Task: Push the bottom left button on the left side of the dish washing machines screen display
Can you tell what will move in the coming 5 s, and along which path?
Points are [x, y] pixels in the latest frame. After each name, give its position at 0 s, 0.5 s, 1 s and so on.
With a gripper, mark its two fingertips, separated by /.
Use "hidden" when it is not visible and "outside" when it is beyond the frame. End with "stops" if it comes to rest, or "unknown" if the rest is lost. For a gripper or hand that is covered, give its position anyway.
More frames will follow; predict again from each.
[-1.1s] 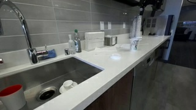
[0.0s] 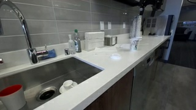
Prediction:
gripper: [152, 16]/[142, 15] [159, 23]/[149, 22] [171, 34]/[163, 32] [170, 45]/[165, 42] [168, 54]/[162, 50] [168, 53]/[162, 49] [168, 61]/[163, 59] [159, 67]/[158, 67] [149, 69]/[149, 69] [146, 67]/[145, 67] [145, 67]/[144, 67]

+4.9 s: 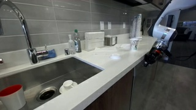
gripper: [145, 67]/[145, 67] [144, 67]/[144, 67] [144, 67]/[144, 67] [145, 66]/[145, 66] [146, 66]/[145, 66] [145, 67]/[145, 67] [144, 67]/[144, 66] [144, 67]/[144, 67] [144, 67]/[144, 67] [147, 66]/[147, 66] [157, 60]/[157, 60]

